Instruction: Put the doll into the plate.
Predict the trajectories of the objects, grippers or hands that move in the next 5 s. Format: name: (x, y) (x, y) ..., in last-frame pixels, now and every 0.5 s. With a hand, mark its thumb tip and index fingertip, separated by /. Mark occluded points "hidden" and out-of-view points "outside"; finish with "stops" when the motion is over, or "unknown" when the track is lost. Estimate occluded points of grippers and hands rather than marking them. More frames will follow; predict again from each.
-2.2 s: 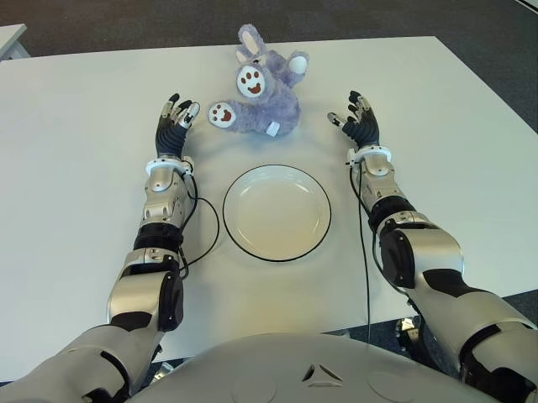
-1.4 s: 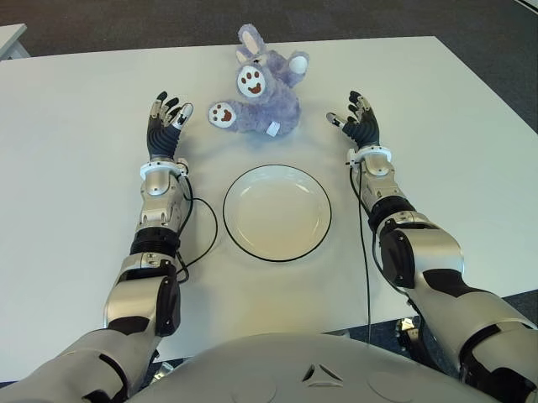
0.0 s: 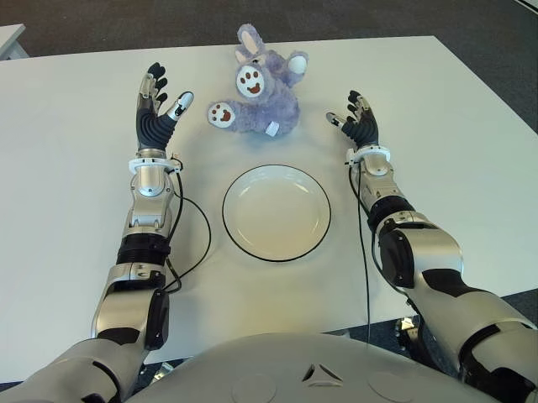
left robot hand: (190, 94)/(157, 64) (186, 87)/(154, 57) (189, 85)/(158, 55) (195, 83)/(164, 52) (200, 85)/(169, 50) (207, 92)/(175, 52) (213, 97)/(182, 52) (216, 96)/(186, 47) (220, 94)/(192, 41) (224, 91)/(199, 35) (230, 89)/(205, 32)

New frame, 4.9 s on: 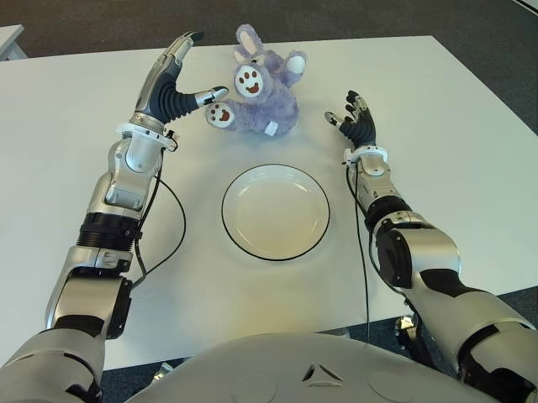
left robot hand: (227, 90)/(203, 34) (241, 88)/(217, 27) (251, 92)/(230, 26) (261, 99)/(244, 33) (270, 107)/(255, 39) (276, 111)/(262, 46) (276, 102)/(264, 44) (272, 93)/(262, 42) (271, 91)/(261, 41) (274, 95)/(262, 44) (276, 94)/(263, 41)

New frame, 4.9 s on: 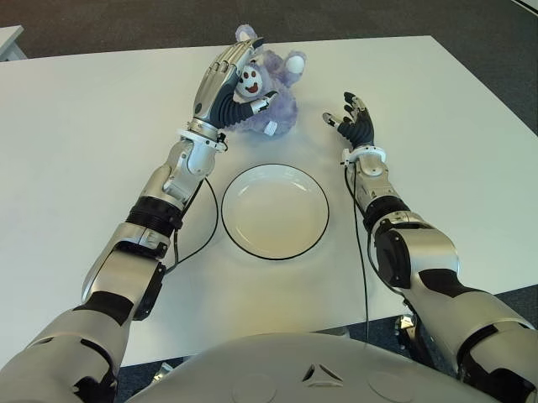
left robot hand: (276, 93)/(263, 40) (277, 95)/(264, 42) (275, 95)/(267, 46) (278, 98)/(271, 50) (280, 100)/(272, 54) (283, 101)/(274, 55) (285, 102)/(277, 55) (279, 99)/(276, 58) (273, 97)/(275, 60) (267, 95)/(275, 62) (264, 93)/(273, 68)

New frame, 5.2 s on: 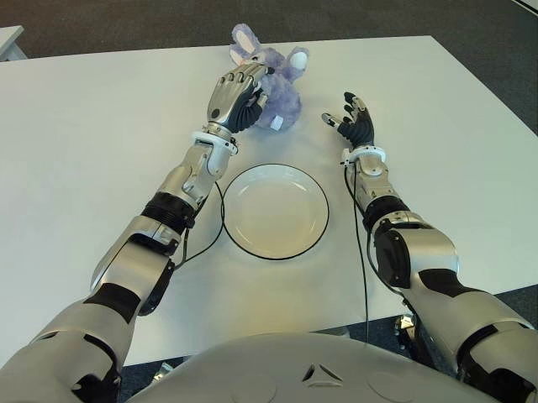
purple plush rabbit: (266, 90) (265, 90) (264, 90) (263, 90) (262, 89) (262, 89) (261, 88) (261, 87) (260, 88) (256, 89) (252, 90)
left robot hand: (262, 92)/(272, 71) (259, 90)/(268, 86) (256, 87)/(265, 88) (254, 86)/(263, 86) (253, 85)/(261, 85) (253, 83)/(261, 83) (252, 81)/(260, 81) (252, 79)/(261, 77) (252, 74)/(259, 73) (252, 66)/(260, 63) (253, 58)/(262, 53)

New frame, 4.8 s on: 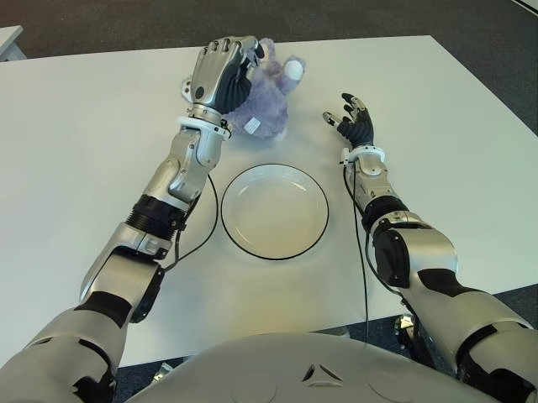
purple plush rabbit: (253, 91) (251, 89) (250, 83) (250, 78) (250, 70) (252, 68) (254, 67) (256, 78) (257, 83) (258, 87) (258, 96)
left robot hand: (253, 60)/(261, 55) (253, 55)/(263, 49) (255, 43)/(266, 38) (255, 34)/(266, 29) (260, 23)/(270, 16) (266, 17)/(277, 9) (272, 11)/(284, 3) (278, 19)/(290, 14) (281, 27)/(295, 21) (283, 34)/(299, 27) (284, 46)/(301, 39)

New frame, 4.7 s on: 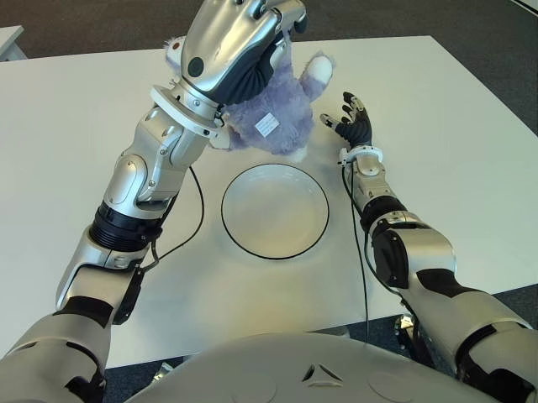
purple plush rabbit: (259, 89) (257, 100) (258, 113) (262, 130) (265, 141) (269, 145) (271, 147) (273, 151) (274, 154) (275, 158) (277, 161)
left robot hand: (283, 37)/(300, 29) (284, 52)/(301, 46) (286, 70)/(303, 65) (290, 94)/(308, 90) (291, 110)/(308, 106) (292, 119)/(310, 114) (293, 126)/(311, 120) (294, 136)/(313, 130) (295, 151)/(314, 145) (295, 165)/(314, 159) (294, 177)/(314, 170)

